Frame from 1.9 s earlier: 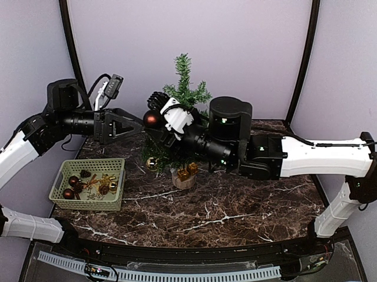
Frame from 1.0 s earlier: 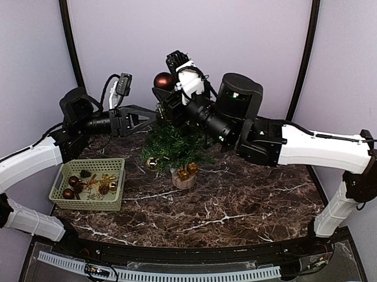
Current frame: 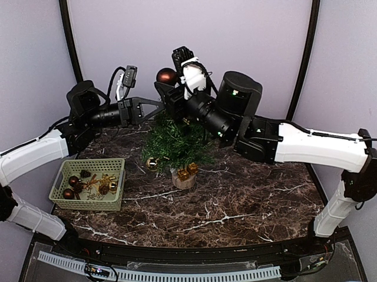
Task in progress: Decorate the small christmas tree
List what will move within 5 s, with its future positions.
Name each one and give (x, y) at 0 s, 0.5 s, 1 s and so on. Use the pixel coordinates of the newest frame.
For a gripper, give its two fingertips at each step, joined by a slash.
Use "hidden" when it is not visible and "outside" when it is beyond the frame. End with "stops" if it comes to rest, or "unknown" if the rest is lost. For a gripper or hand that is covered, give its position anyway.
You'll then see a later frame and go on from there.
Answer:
dark red ball ornament: (167, 78) (178, 86) (189, 94) (196, 106) (182, 134) (173, 154) (179, 154) (185, 156) (187, 155) stops
robot's left gripper: (164, 106)/(164, 106) (161, 99)/(161, 99) (157, 109)/(157, 114) (148, 140)/(149, 144) (147, 153)/(149, 154) (155, 166)/(156, 168) (161, 168)/(163, 169) (165, 170)/(167, 171) (170, 170)/(174, 172) (172, 171)/(178, 174) (176, 173)/(178, 174)
robot's right gripper: (156, 84)/(172, 76) (152, 91)/(168, 83) (174, 80)/(190, 75) (186, 116)/(199, 109) (173, 141)/(184, 133) (163, 164)/(174, 156) (170, 160)/(182, 153) (176, 160)/(188, 155) (179, 159)/(191, 154) stops

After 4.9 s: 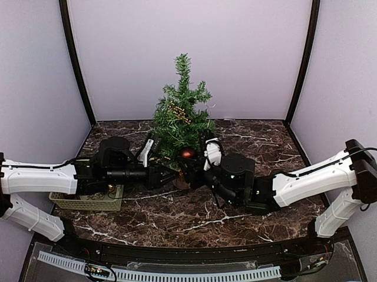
dark red ball ornament: (188, 155) (188, 156) (189, 156) (190, 158) (190, 160) (178, 187) (182, 186) (184, 186) (185, 186) (187, 186) (188, 186)
robot's left gripper: (175, 173)/(178, 175) (177, 173)/(177, 173) (177, 174)/(177, 174) (178, 173)/(178, 173) (179, 172)/(179, 172) (176, 170)/(178, 171) (161, 167)/(169, 170) (139, 174)/(147, 173) (145, 189)/(153, 186) (139, 181)/(146, 177) (135, 174)/(142, 171)
robot's right gripper: (178, 158)/(191, 154) (179, 159)/(192, 155) (180, 160)/(193, 156) (182, 161)/(195, 157) (182, 164)/(195, 159) (184, 162)/(204, 156) (194, 154)/(218, 149) (235, 148)/(251, 150) (223, 166)/(231, 168) (202, 162)/(206, 164) (195, 165)/(199, 167)

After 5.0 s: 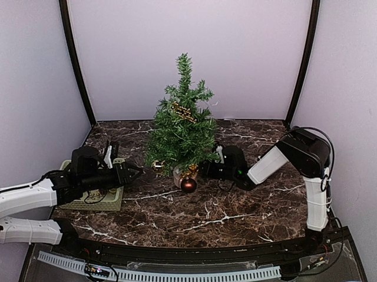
dark red ball ornament: (188, 186) (180, 188) (161, 186) (152, 184) stops
small green christmas tree: (183, 130) (178, 132) (172, 134) stops
gold star tree topper: hidden hidden hidden (105, 181) (105, 181) (105, 181) (106, 181) (103, 176) (98, 167) (89, 154) (87, 121)
robot's left gripper: (134, 174)/(142, 171) (131, 171)/(139, 168) (123, 173)/(132, 169) (111, 170)/(121, 166) (101, 176)/(111, 170) (98, 183)/(105, 177) (99, 183)/(104, 177) (101, 181)/(104, 178) (101, 176)/(101, 176) (86, 155)/(86, 155) (77, 119)/(78, 119)
robot's right gripper: (195, 165)/(199, 167) (195, 174)/(199, 175) (189, 182)/(192, 182) (189, 183)/(195, 184) (210, 170)/(220, 172) (216, 165)/(226, 167) (217, 165)/(227, 167) (218, 165)/(228, 167) (218, 166)/(228, 168) (224, 156)/(235, 158) (228, 125)/(240, 122)

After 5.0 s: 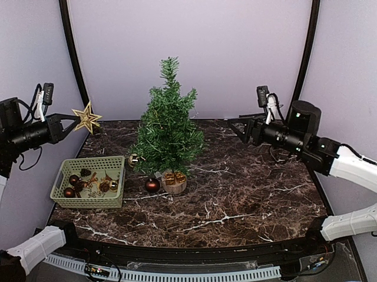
gold star tree topper: (87, 119) (111, 137) (136, 155) (148, 164) (171, 129) (196, 54) (187, 40) (175, 33) (172, 38) stops
robot's left gripper: (80, 119)/(80, 119) (104, 135)/(104, 135) (140, 161)/(140, 161) (142, 157)/(142, 157) (136, 113)/(140, 124) (155, 71)/(164, 75) (165, 65)/(169, 67) (167, 66)/(171, 68) (172, 70)/(172, 70) stops
robot's right gripper: (228, 123)/(239, 119) (178, 142)/(185, 129) (152, 164)/(155, 150) (152, 164)/(152, 162) (182, 127)/(182, 127) (206, 49)/(207, 49) (193, 31)/(193, 31) (180, 35)/(180, 35) (177, 39)/(177, 39) stops

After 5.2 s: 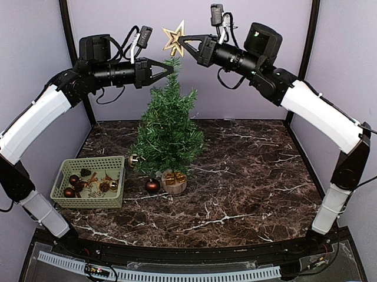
gold star tree topper: (175, 39) (174, 45) (174, 47) (175, 47) (173, 49) stops
robot's left gripper: (172, 70)/(172, 70) (172, 70)/(172, 70) (172, 70)/(172, 70) (170, 76)/(173, 78) (172, 78)/(172, 79) (172, 78)/(172, 78) (170, 78)/(171, 80) (155, 79)/(161, 85) (123, 115)/(135, 119) (95, 165)/(106, 160) (97, 184)/(105, 178)
robot's right gripper: (180, 40)/(180, 40) (179, 46)/(179, 46) (178, 48)/(179, 48) (178, 48)/(178, 48) (176, 51)/(177, 51) (176, 52)/(176, 52) (172, 58)/(178, 56) (180, 65)/(191, 61) (222, 85)/(236, 80) (232, 118)/(248, 116) (243, 123)/(258, 124)

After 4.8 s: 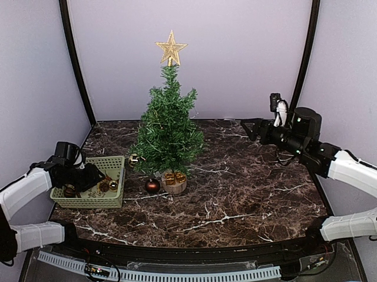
brown pine cone ornament: (104, 187) (104, 187) (104, 186) (103, 175) (101, 155) (108, 146) (105, 148) (112, 145) (130, 140) (148, 146) (169, 130)
robot's left gripper: (96, 182)/(105, 177) (97, 187)/(107, 181) (99, 188)/(108, 182) (95, 179)/(102, 174) (98, 156)/(103, 153) (109, 145)/(110, 144) (97, 149)/(103, 146) (110, 144)/(111, 142) (128, 137)/(128, 136) (146, 143)/(148, 143) (165, 126)/(169, 128)
robot's right gripper: (242, 122)/(257, 122) (242, 122)/(256, 124) (244, 123)/(257, 125) (246, 121)/(260, 124) (247, 121)/(259, 123) (240, 126)/(248, 124) (234, 131)/(240, 127) (222, 134)/(227, 131) (215, 136)/(220, 132) (215, 135)/(221, 131) (214, 130)/(216, 126)

